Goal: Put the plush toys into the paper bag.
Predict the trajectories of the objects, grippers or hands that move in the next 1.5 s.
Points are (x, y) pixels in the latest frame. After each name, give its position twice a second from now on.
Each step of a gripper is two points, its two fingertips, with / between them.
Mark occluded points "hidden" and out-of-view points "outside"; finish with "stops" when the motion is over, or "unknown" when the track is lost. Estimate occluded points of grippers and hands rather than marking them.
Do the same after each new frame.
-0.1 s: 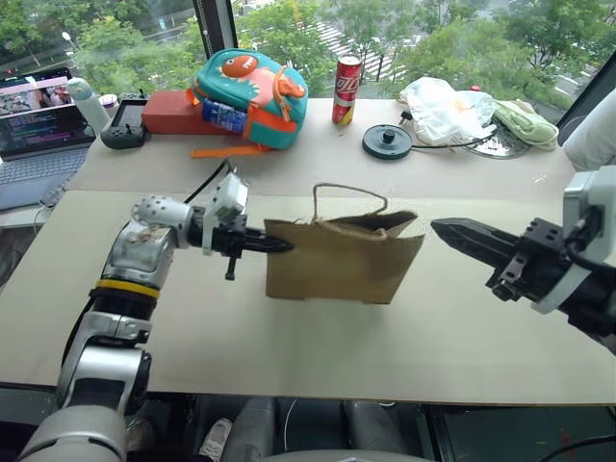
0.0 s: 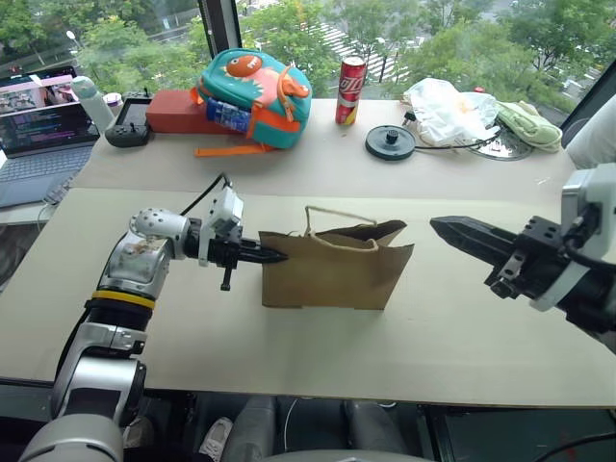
brown paper bag: (333, 266) (330, 270) (321, 269) (321, 269)
left gripper: (289, 258)/(287, 254) (287, 269)/(283, 240) (262, 260)/(258, 230) (240, 232)/(221, 216)
right gripper: (429, 222)/(431, 218) (420, 220)/(422, 216) (422, 216)/(423, 212) (449, 228)/(450, 225)

